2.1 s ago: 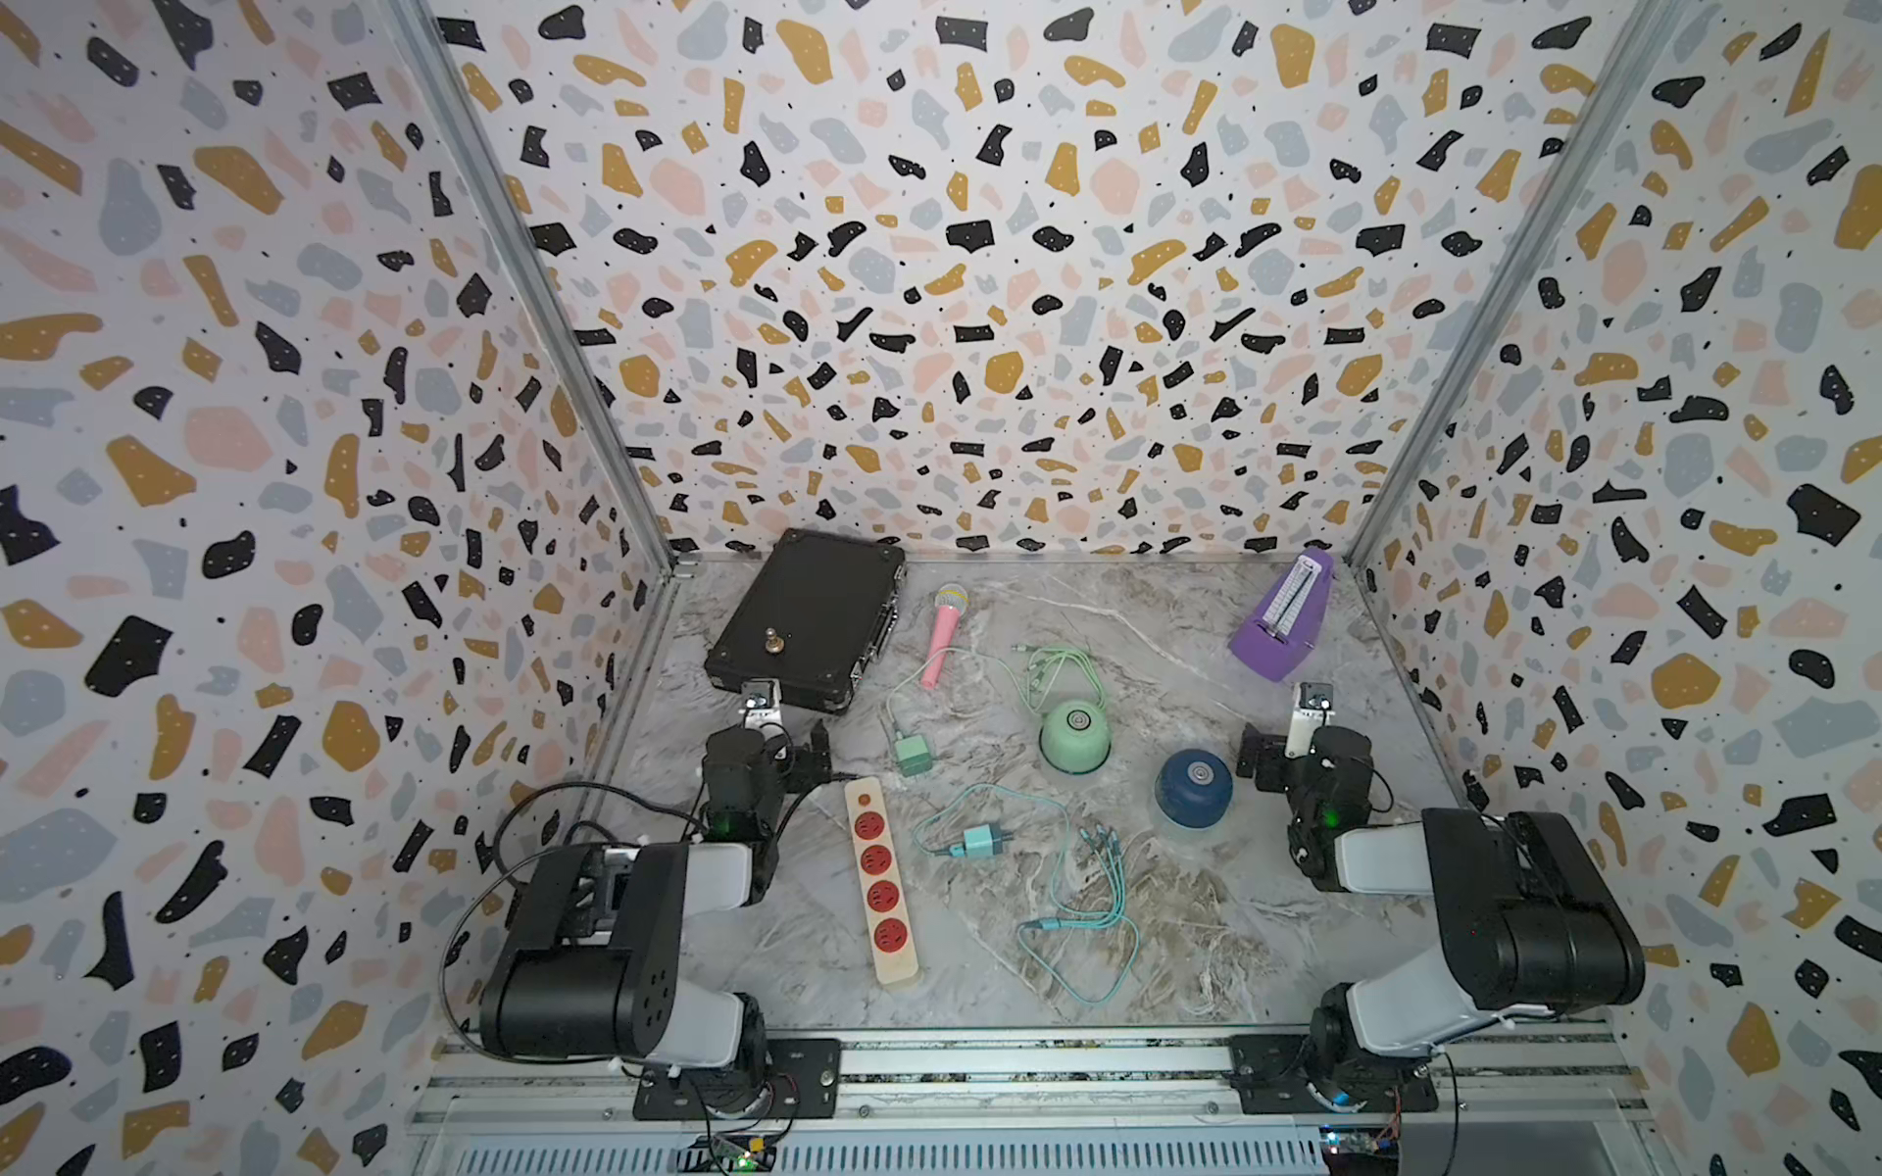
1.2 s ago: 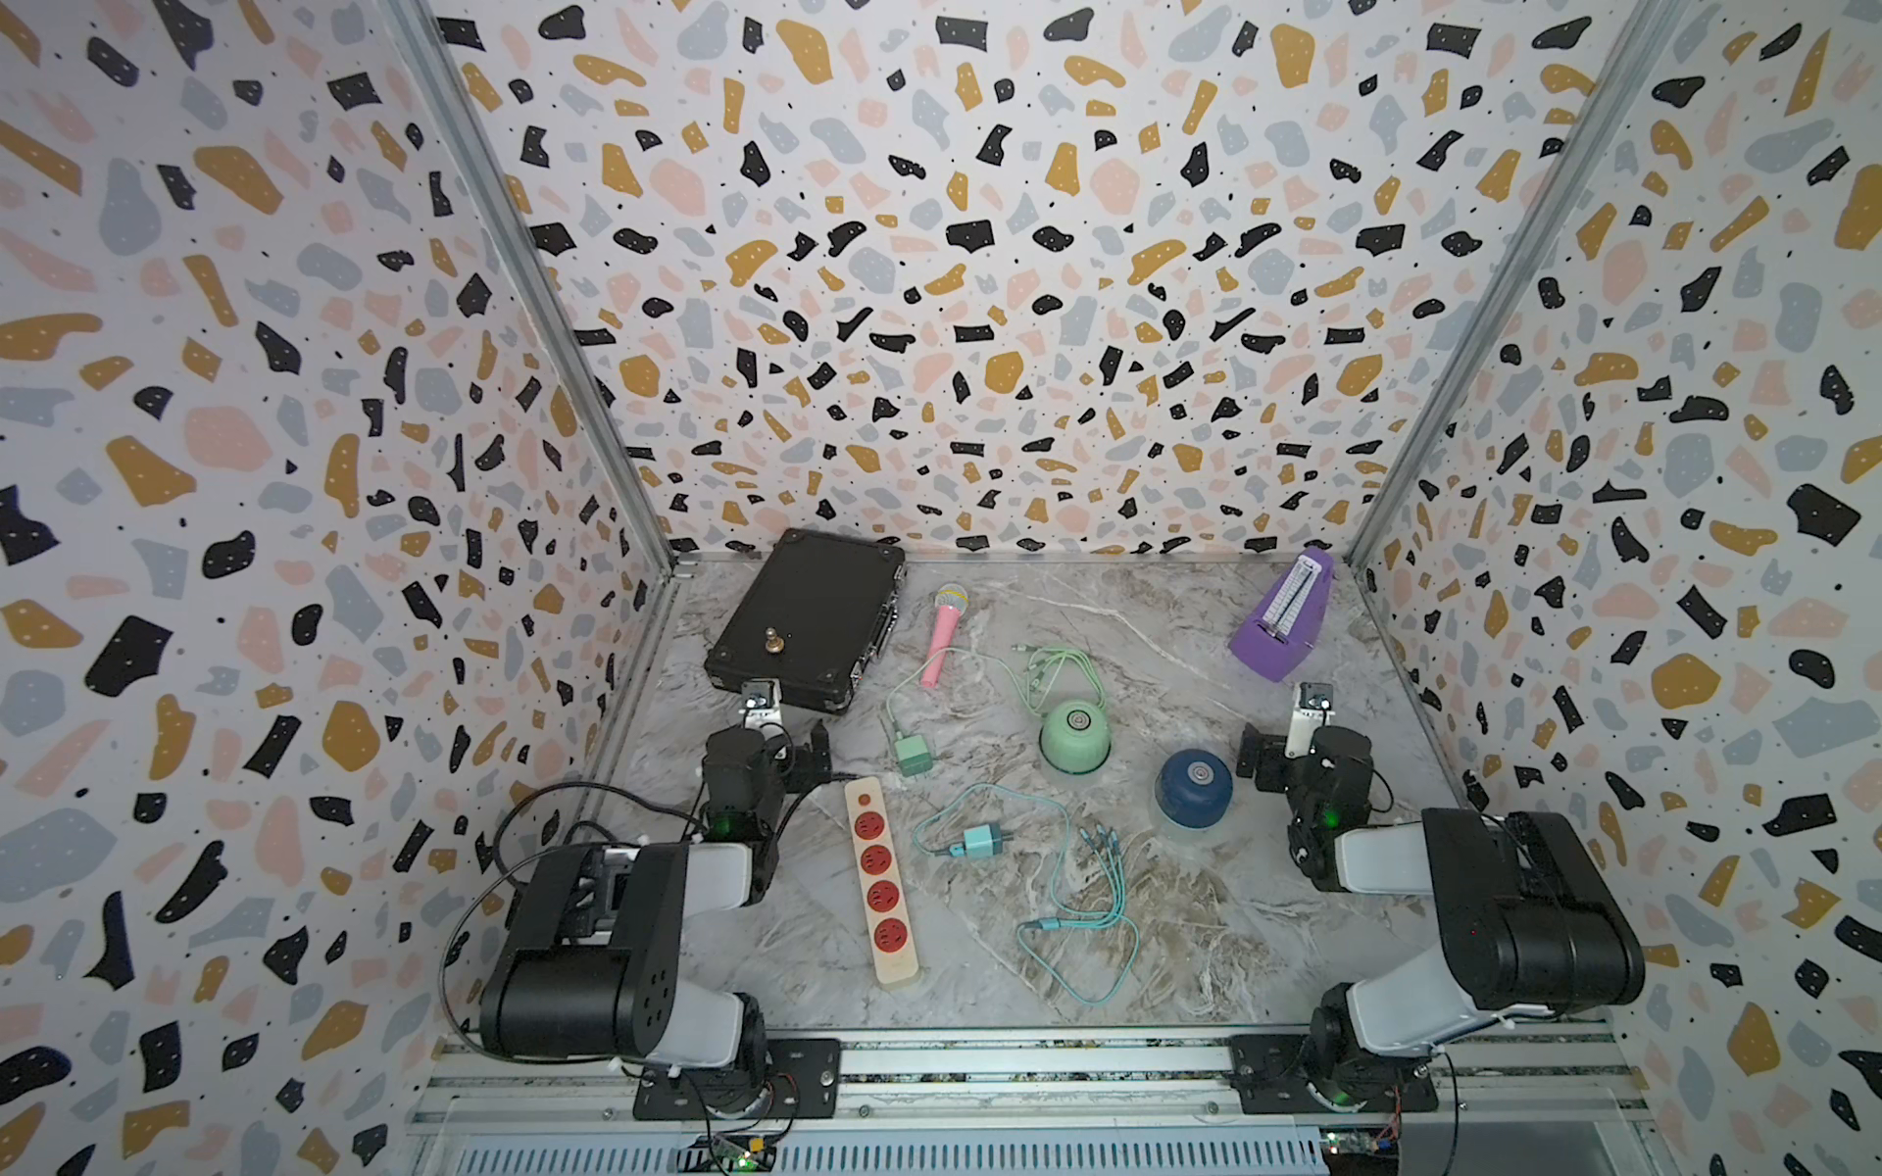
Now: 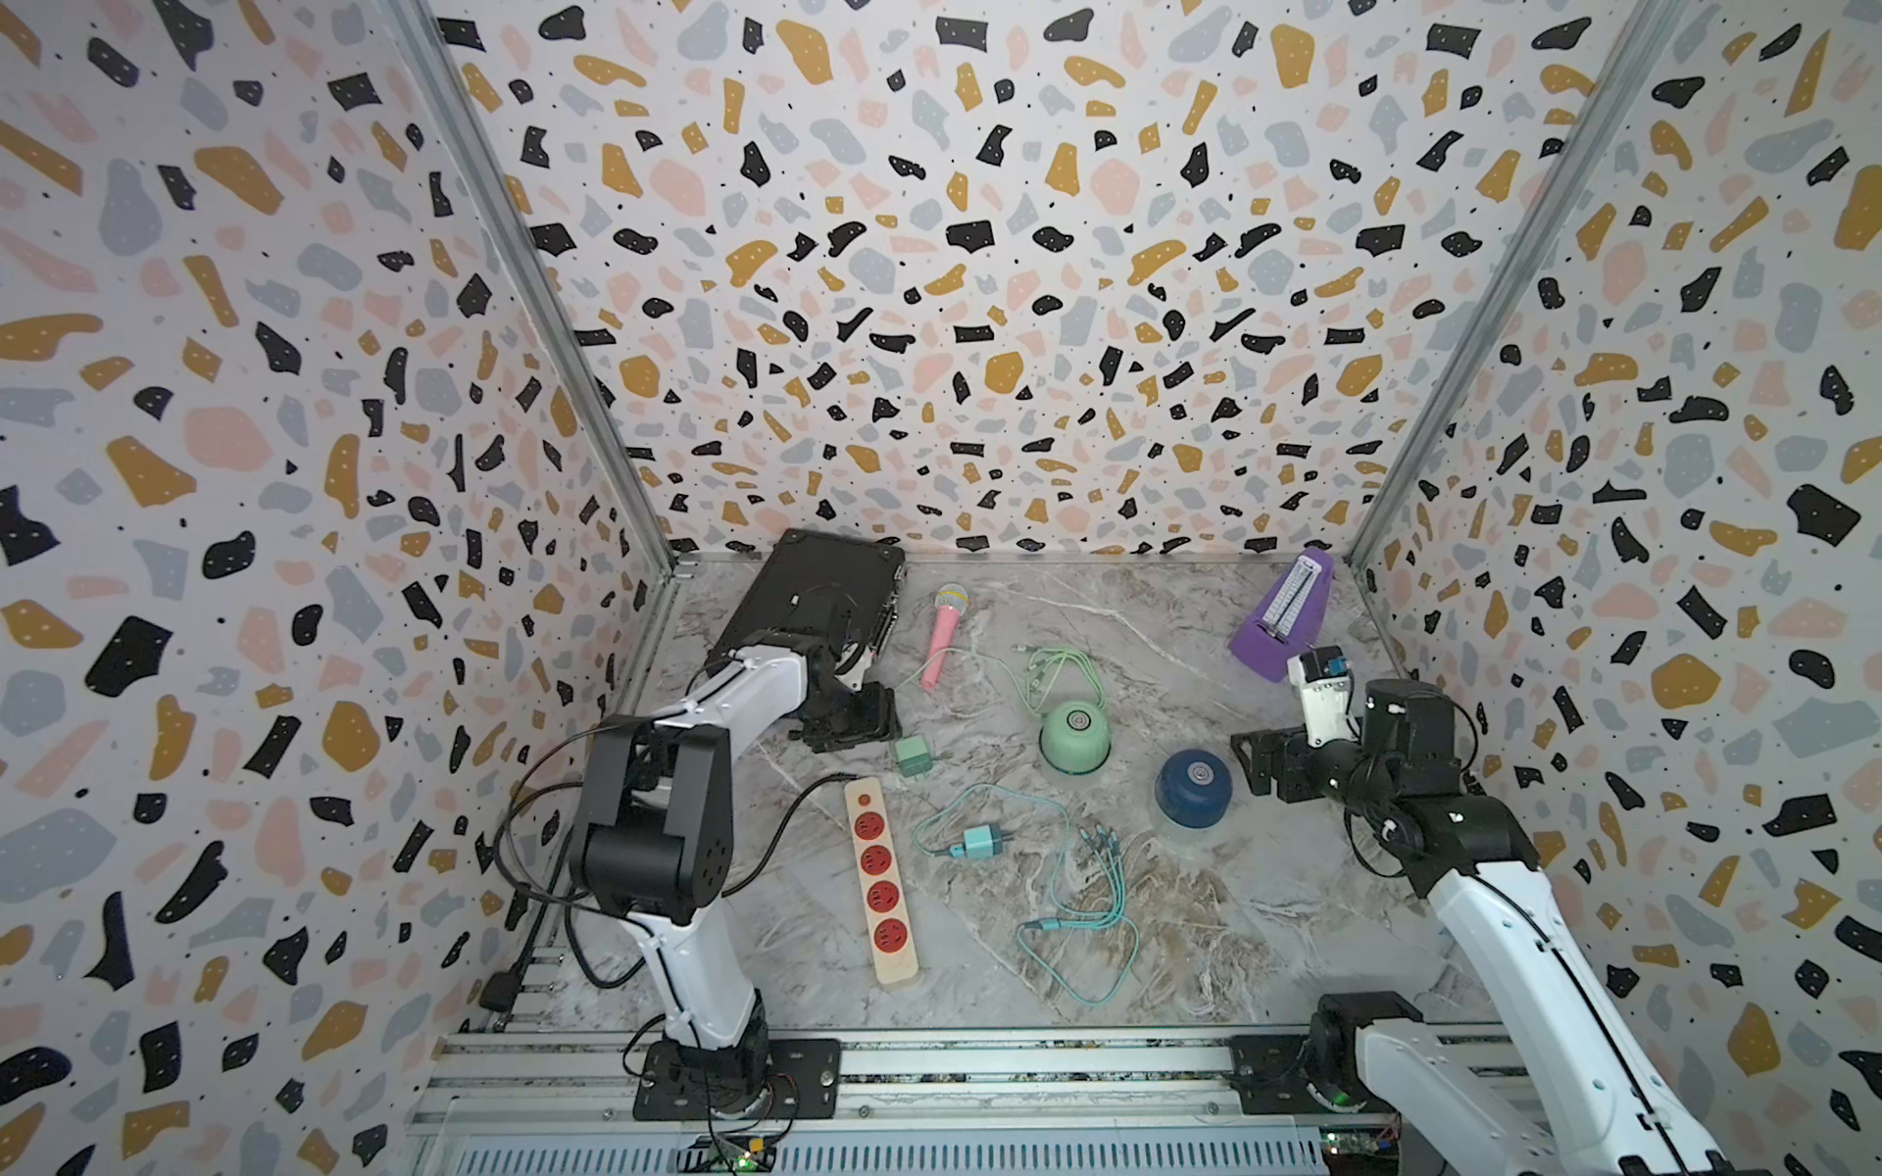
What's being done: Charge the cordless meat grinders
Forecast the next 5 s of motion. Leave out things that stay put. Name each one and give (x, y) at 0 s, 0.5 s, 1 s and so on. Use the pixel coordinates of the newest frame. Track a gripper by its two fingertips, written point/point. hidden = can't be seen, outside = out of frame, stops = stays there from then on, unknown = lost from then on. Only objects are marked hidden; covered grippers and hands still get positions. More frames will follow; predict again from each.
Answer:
green charger adapter: (912, 753) (905, 759) (908, 759) (947, 735) (956, 717) (958, 721) (963, 727) (966, 737) (968, 747) hidden hidden
left gripper: (897, 738)/(894, 711) (892, 748)/(899, 726) (895, 752)/(909, 734) (929, 732)/(941, 714) (941, 717)/(950, 700) (945, 717)/(955, 697) (946, 721)/(961, 692) (950, 734)/(966, 703) (962, 750)/(968, 726) (920, 773)/(926, 748) (878, 796)/(884, 770)
right gripper: (1244, 776)/(1235, 738) (1162, 797)/(1143, 761) (1088, 808)/(1058, 773) (1041, 779)/(994, 741) (1017, 773)/(968, 747) (994, 752)/(959, 733) (978, 739)/(961, 729) (980, 745)/(968, 734) (982, 753)/(973, 738) (1007, 756)/(994, 740) (1033, 759)/(1015, 742)

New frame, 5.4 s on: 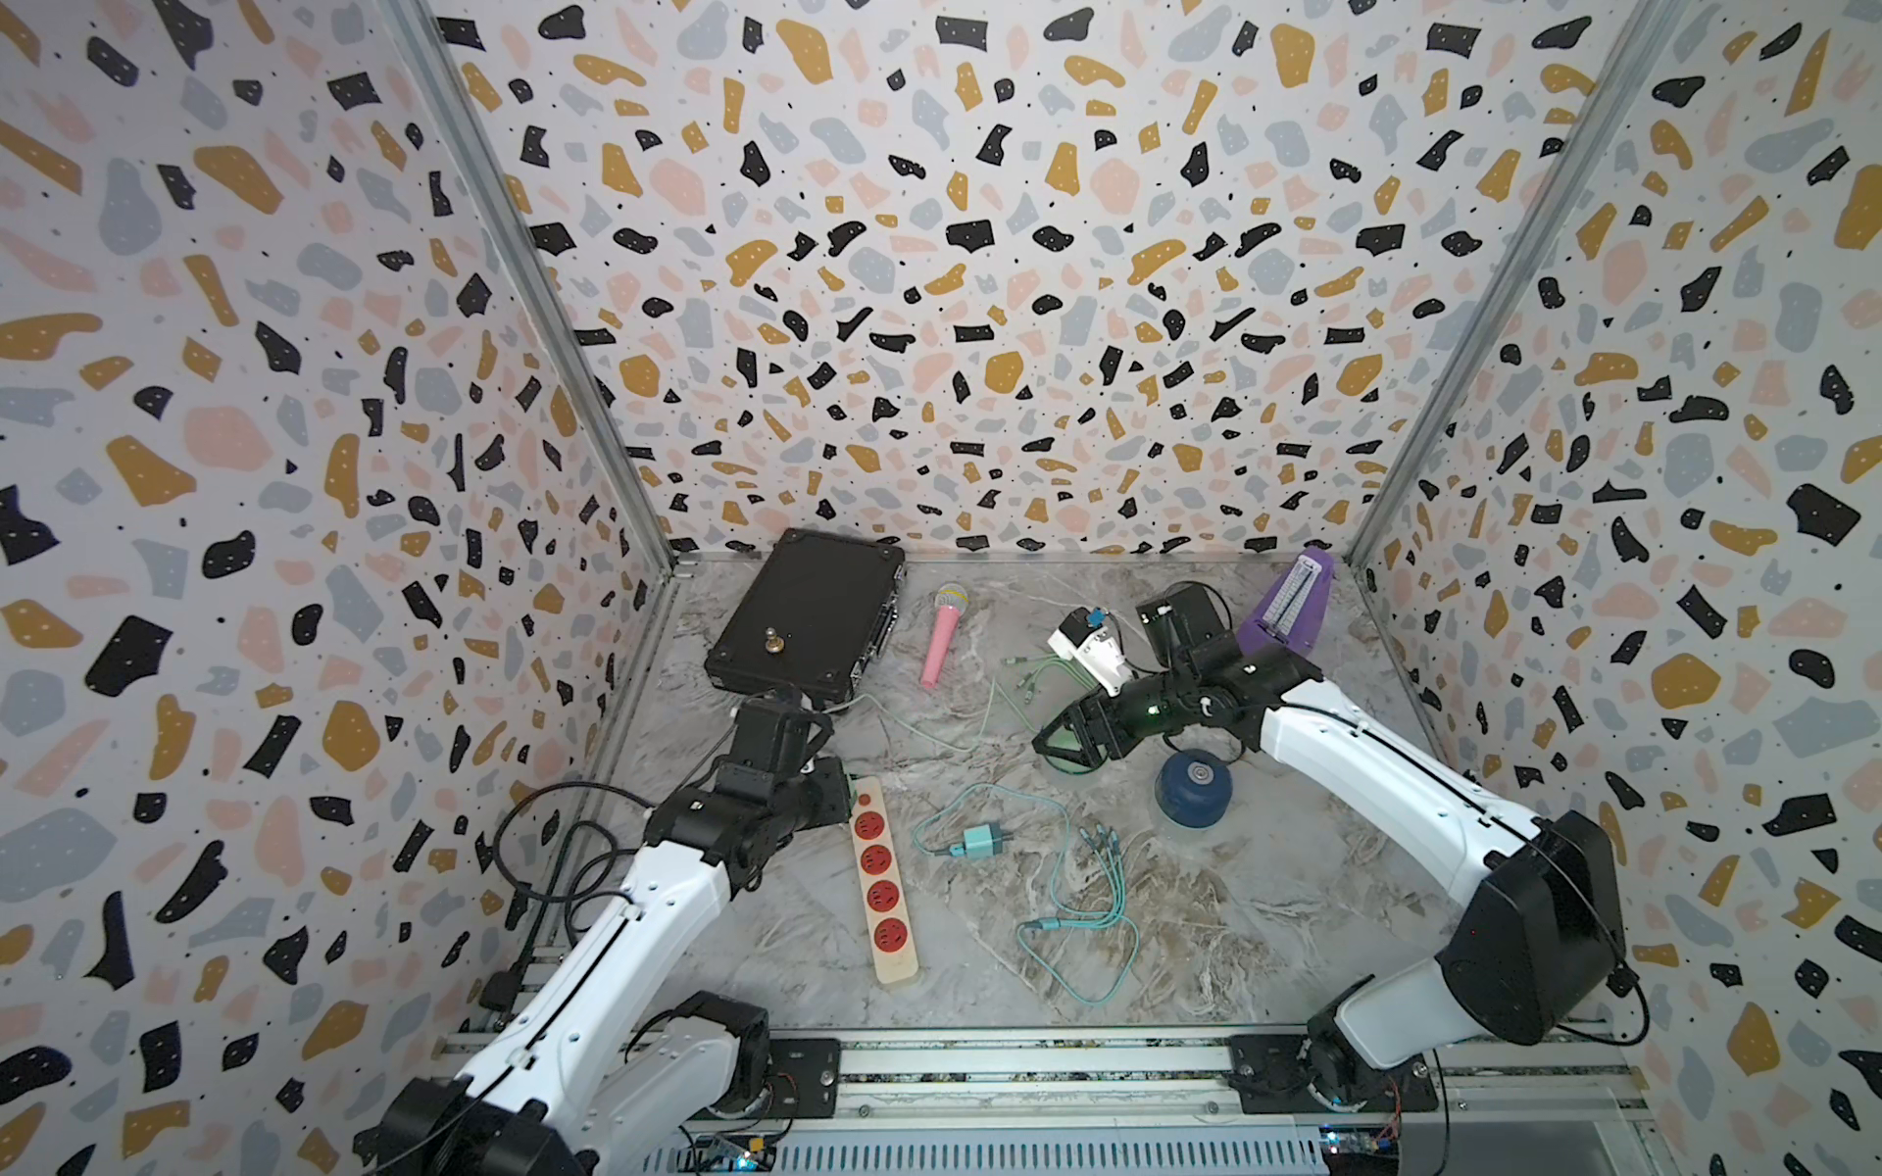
left gripper: (844, 814)/(850, 788) (850, 819)/(858, 794) (856, 823)/(865, 799) (857, 820)/(866, 797) (858, 818)/(867, 795) (859, 821)/(870, 798) (859, 826)/(873, 806) (862, 829)/(882, 811) stops
right gripper: (1053, 761)/(1032, 744) (1054, 765)/(1034, 749) (1056, 767)/(1035, 753) (1056, 767)/(1035, 753) (1056, 767)/(1035, 753) (1056, 770)/(1035, 755) (1056, 773)/(1035, 759) (1062, 788)/(1041, 773) stops

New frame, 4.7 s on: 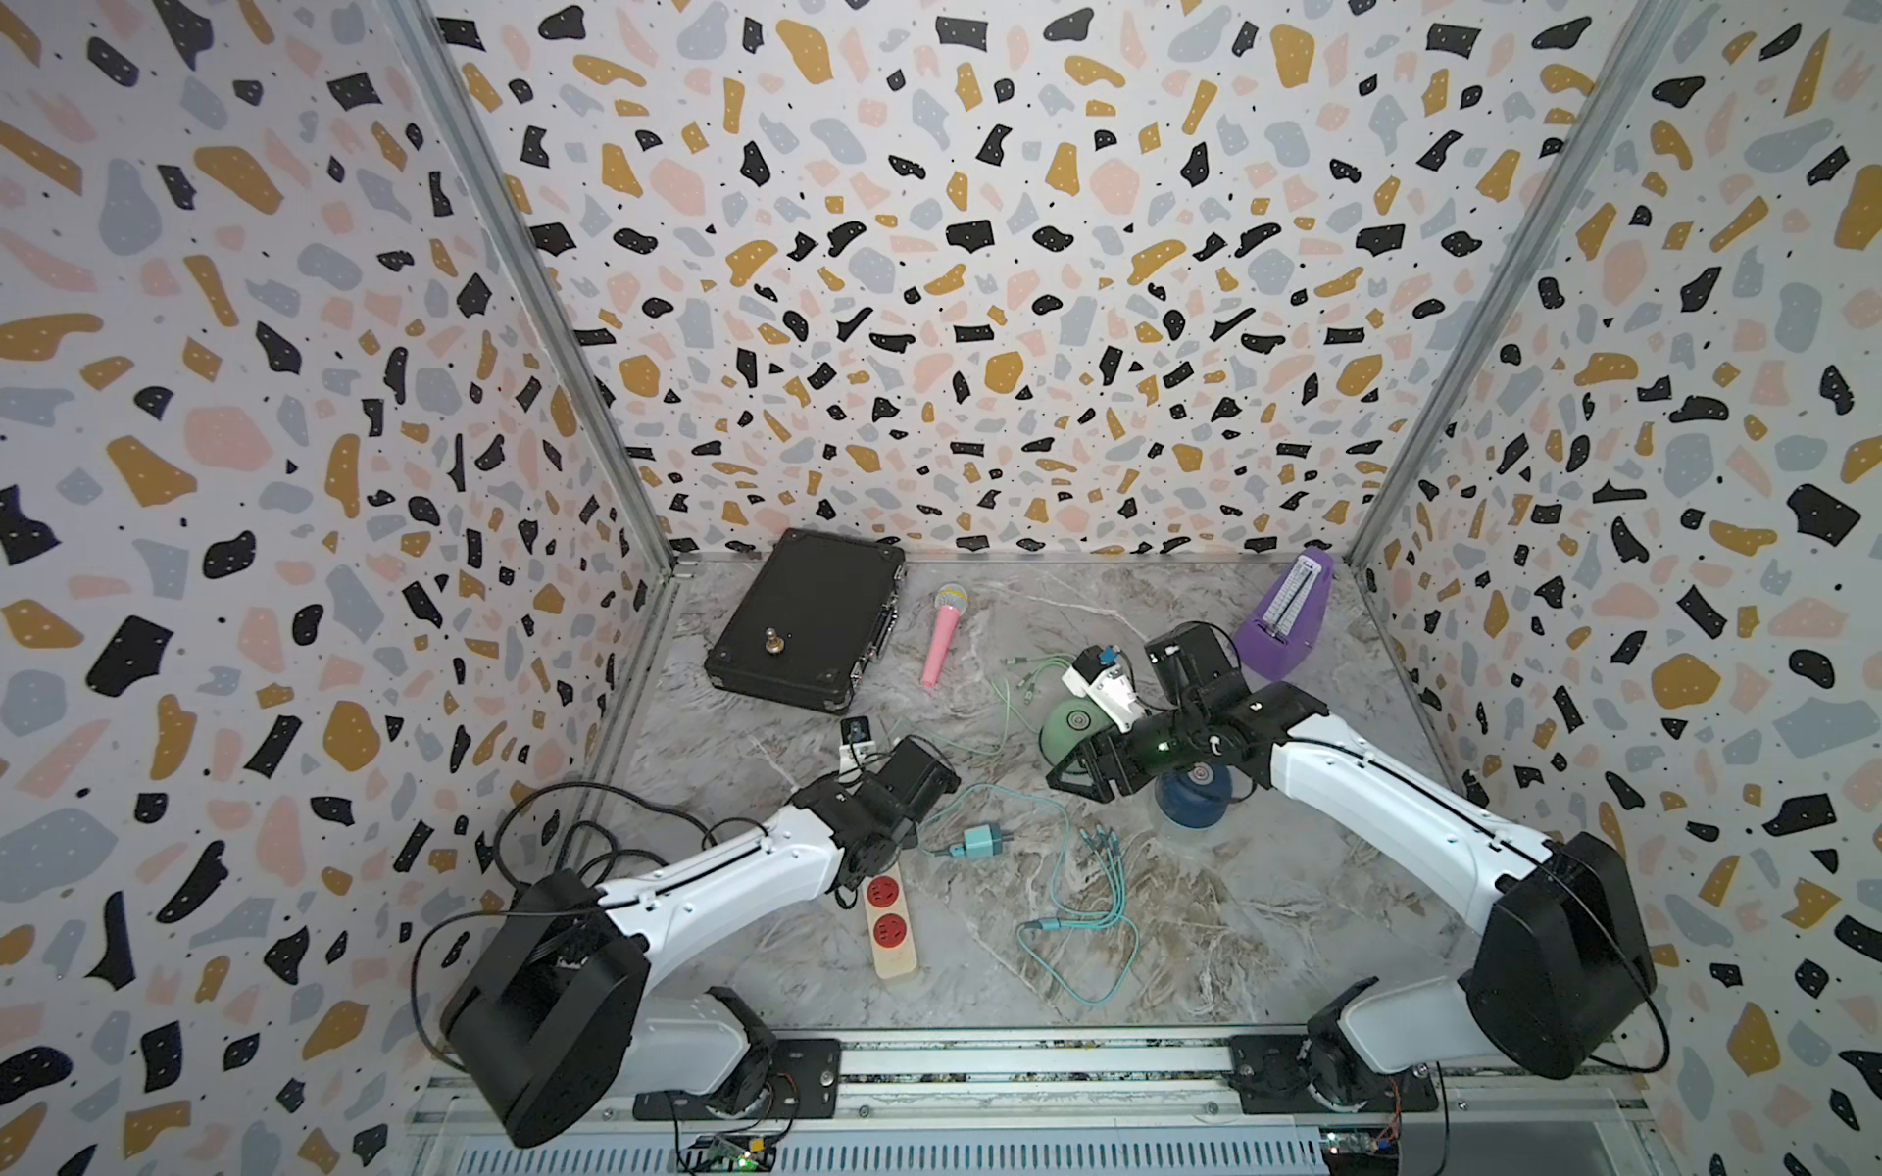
cream power strip with red sockets: (879, 876) (879, 873) (887, 868) (888, 866) (884, 865) (863, 864) (846, 858) stops
left gripper: (865, 826)/(891, 814) (862, 823)/(888, 808) (866, 821)/(892, 806) (869, 819)/(895, 804) (870, 817)/(895, 802) (866, 814)/(884, 795) (858, 810)/(871, 787) (864, 808)/(870, 781) (879, 798)/(881, 769) stops
right gripper: (1067, 794)/(1047, 782) (1070, 797)/(1050, 785) (1070, 797)/(1050, 785) (1069, 797)/(1048, 785) (1068, 796)/(1048, 784) (1072, 792)/(1051, 781) (1075, 791)/(1054, 779) (1094, 784)/(1064, 764) (1091, 769)/(1059, 743) (1078, 760)/(1047, 732) (1052, 769)/(1023, 740)

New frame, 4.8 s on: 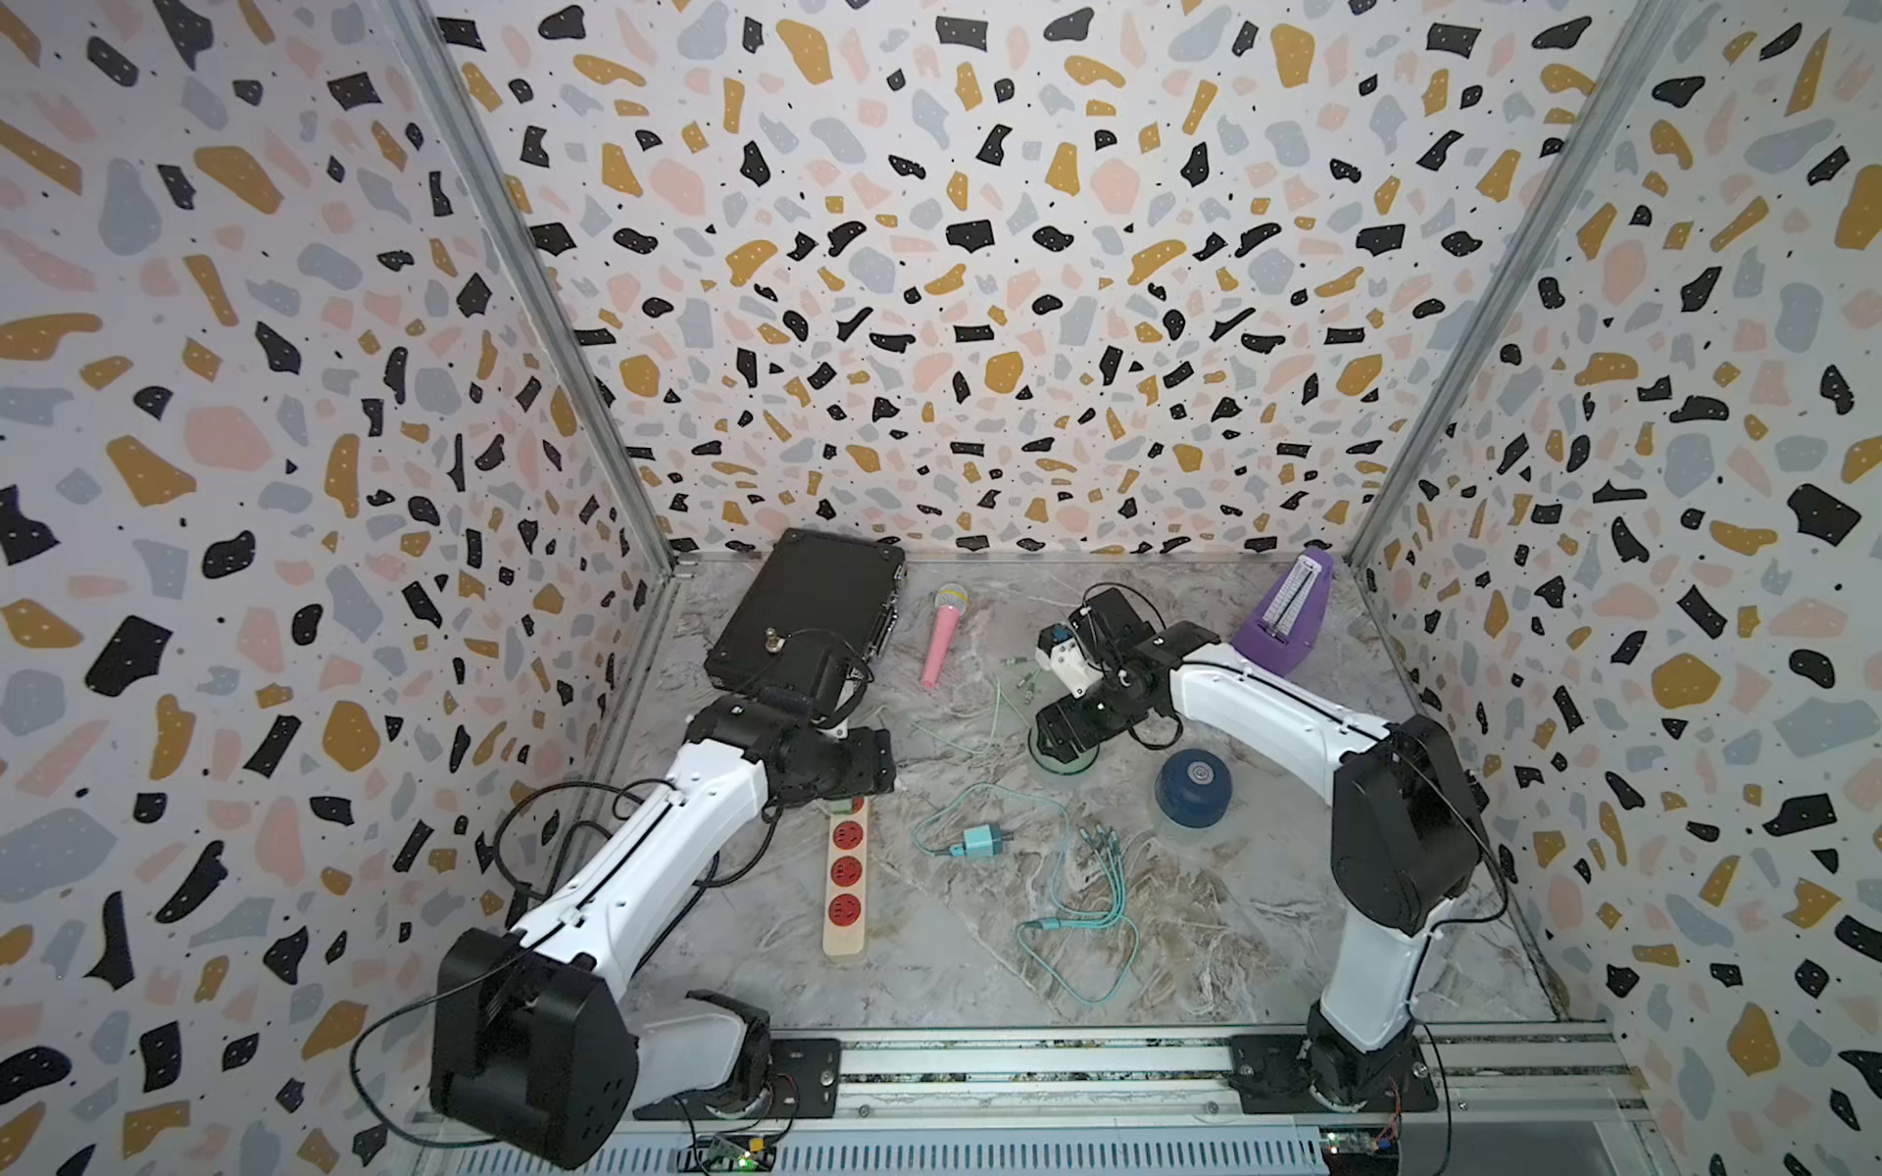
green dome meat grinder: (1064, 738) (1023, 756) (999, 760) stops
right gripper: (1067, 761)/(1038, 732) (1029, 779)/(1000, 753) (1000, 784)/(973, 758) (999, 783)/(972, 754) (1038, 744)/(1013, 724) (1061, 711)/(1042, 701) (1096, 699)/(1078, 690) stops

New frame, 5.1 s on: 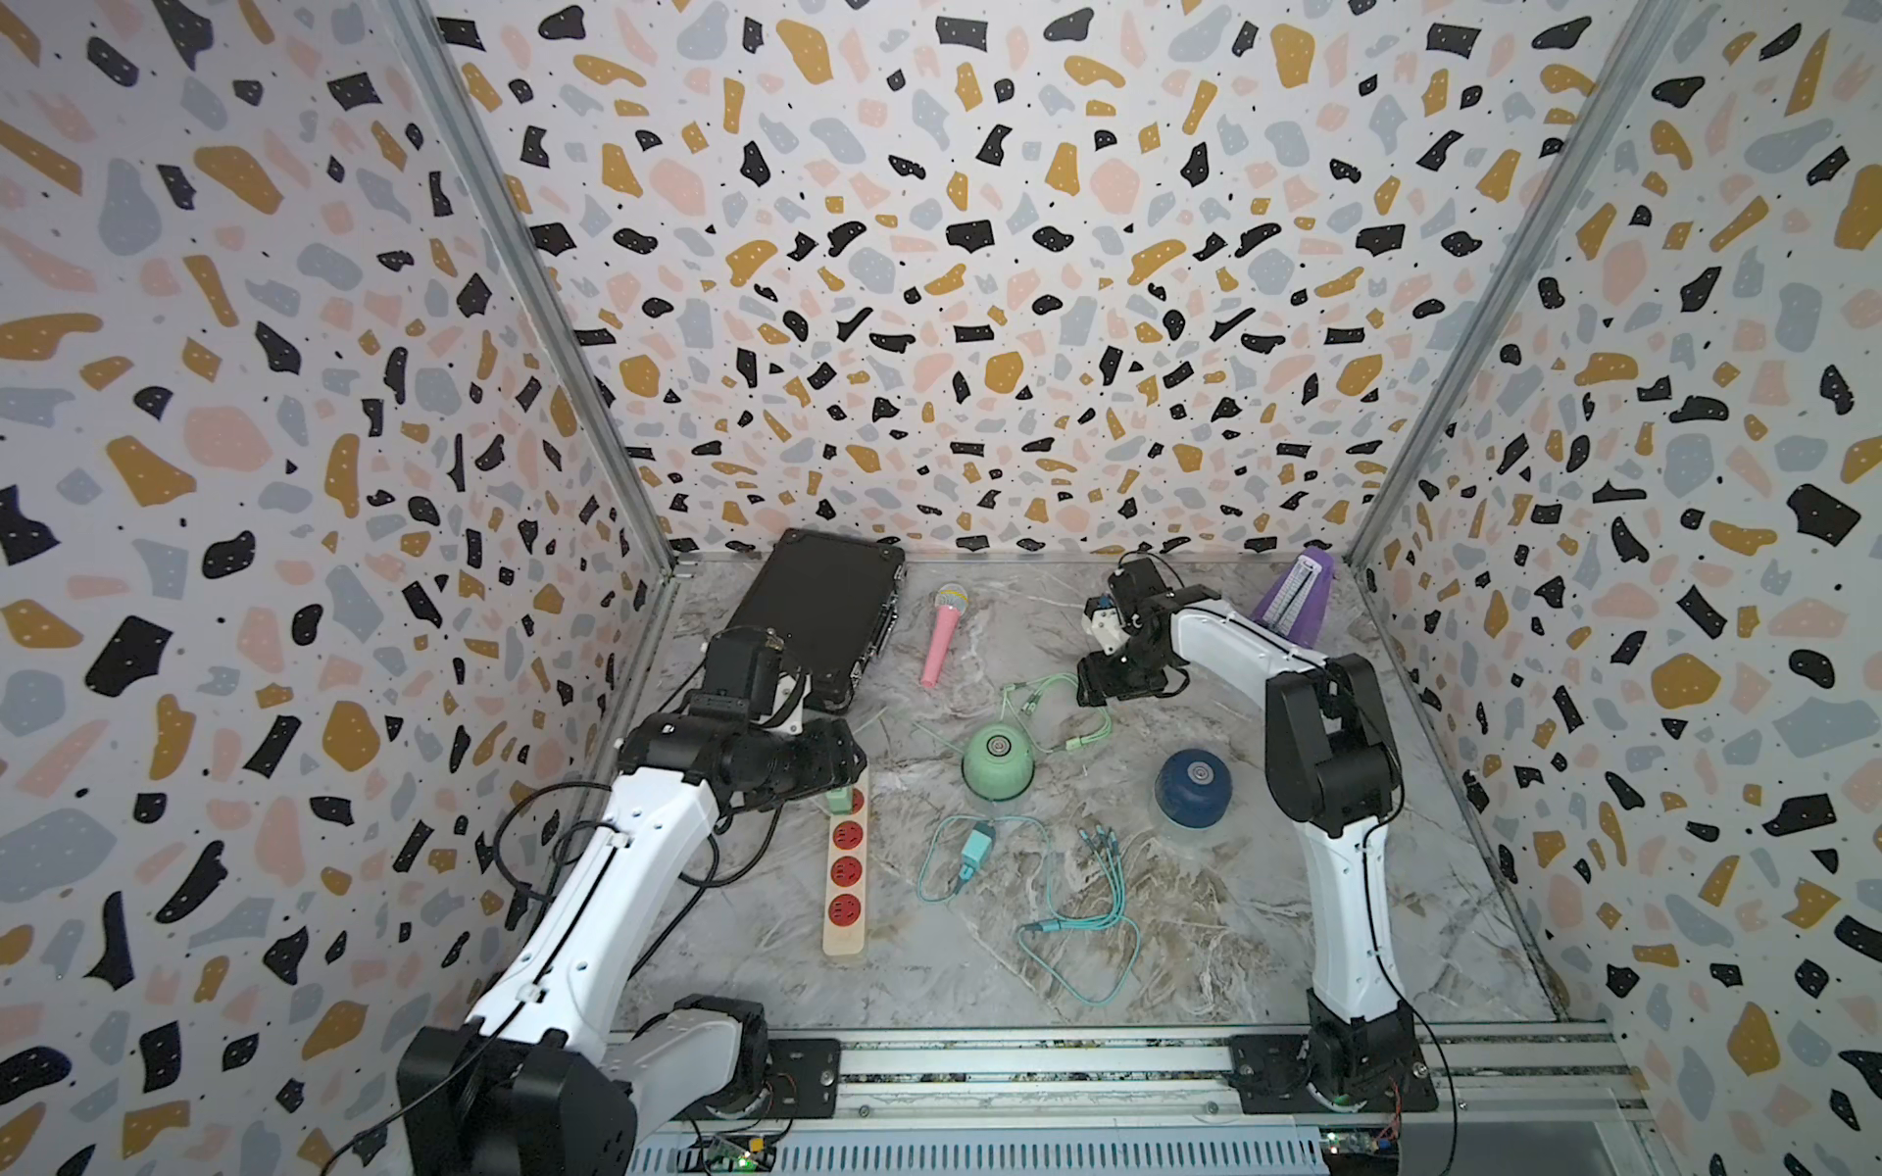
light green charging cable: (1056, 711) (1056, 711) (1073, 728) (1085, 744) (1085, 746) (1084, 758) (1081, 779) stops
right gripper: (1094, 706)/(1076, 700) (1102, 703)/(1087, 697) (1120, 728)/(1106, 720) (1127, 735)/(1111, 723) (1099, 721)/(1082, 709) (1087, 737)/(1070, 725) (1112, 762)/(1097, 751) (1126, 767)/(1109, 756) (1109, 756)/(1091, 744) (1103, 750)/(1085, 738) (1100, 746)/(1080, 732)

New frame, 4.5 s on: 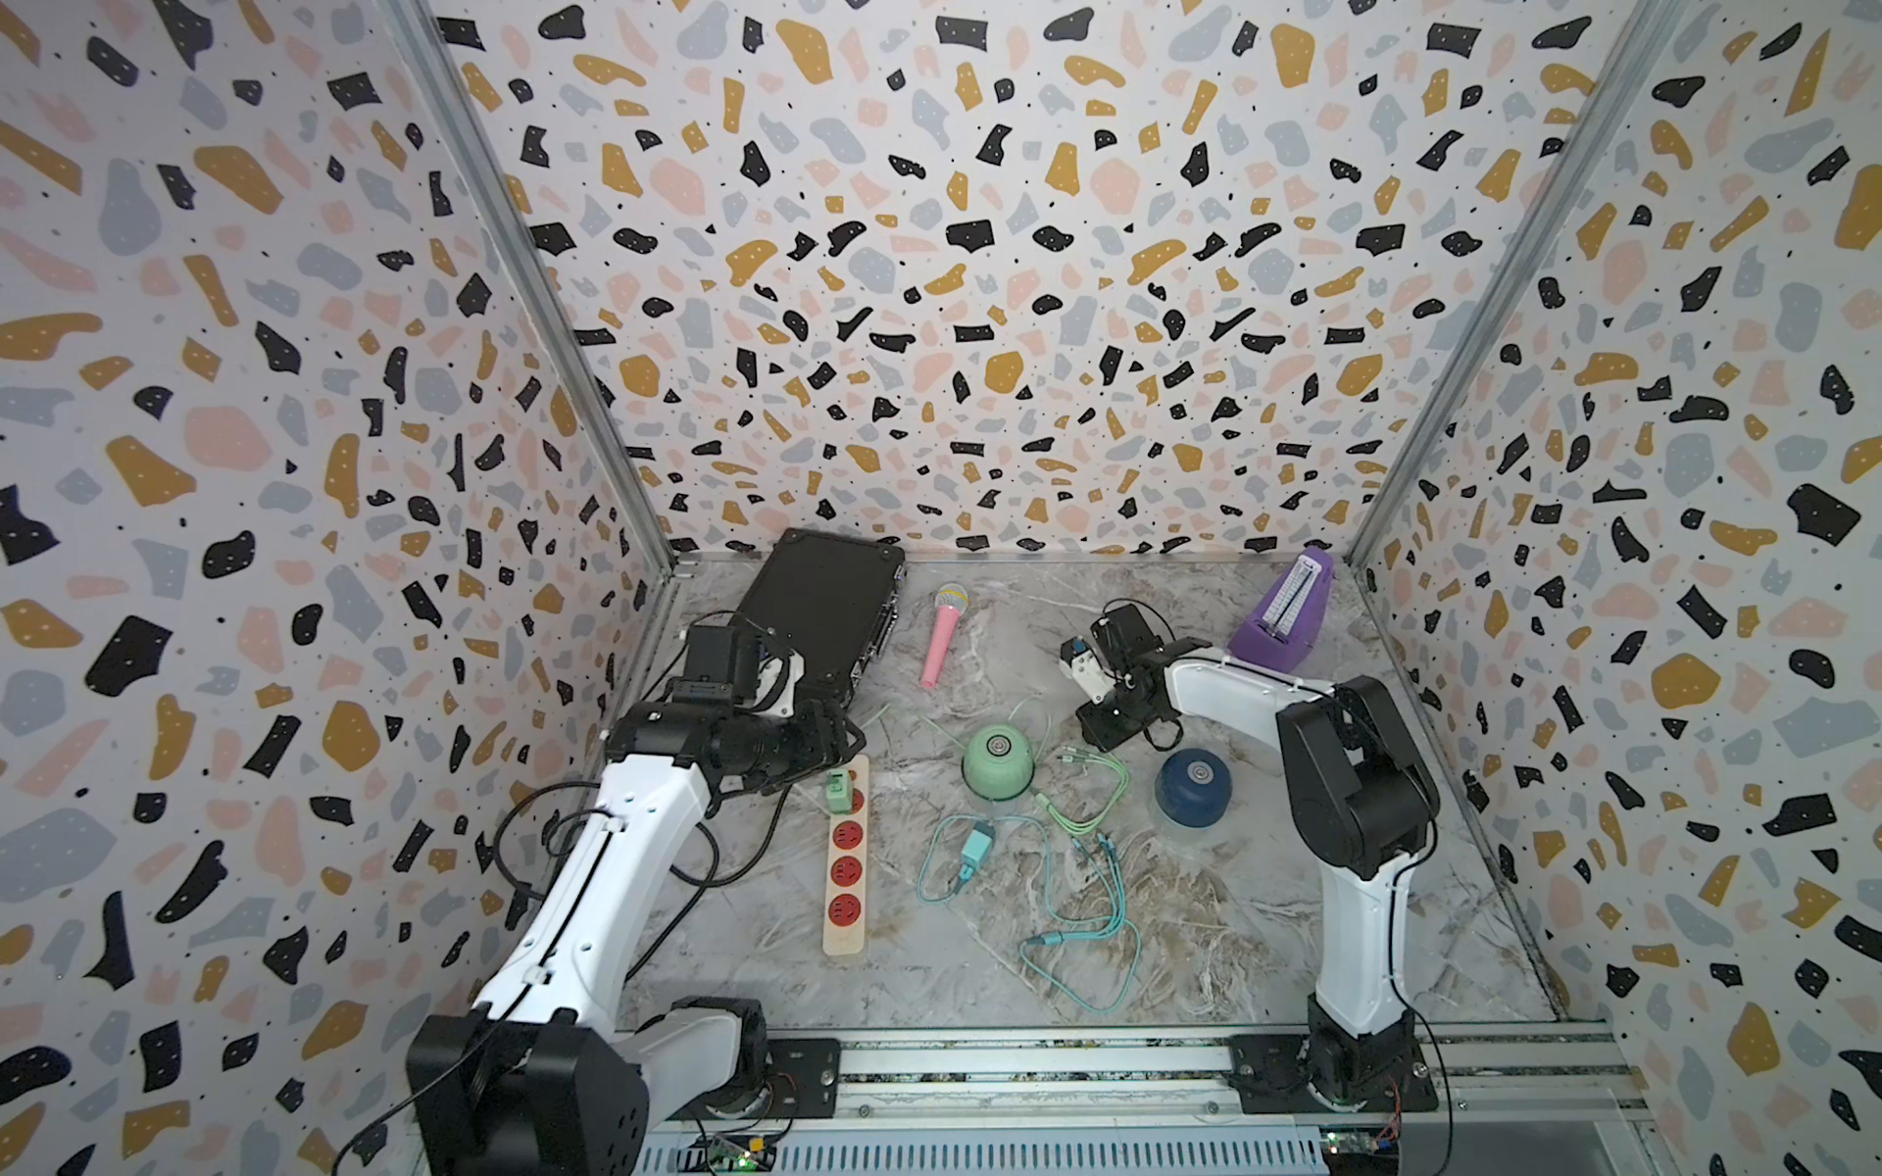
left gripper: (862, 750)/(867, 732) (872, 743)/(878, 728) (883, 737)/(889, 724) (897, 732)/(903, 721) (920, 732)/(926, 723) (917, 732)/(923, 720) (917, 732)/(923, 720) (924, 719)/(930, 710) (951, 698)/(957, 689) (1003, 697)/(1009, 686) (1018, 711)/(1024, 700)

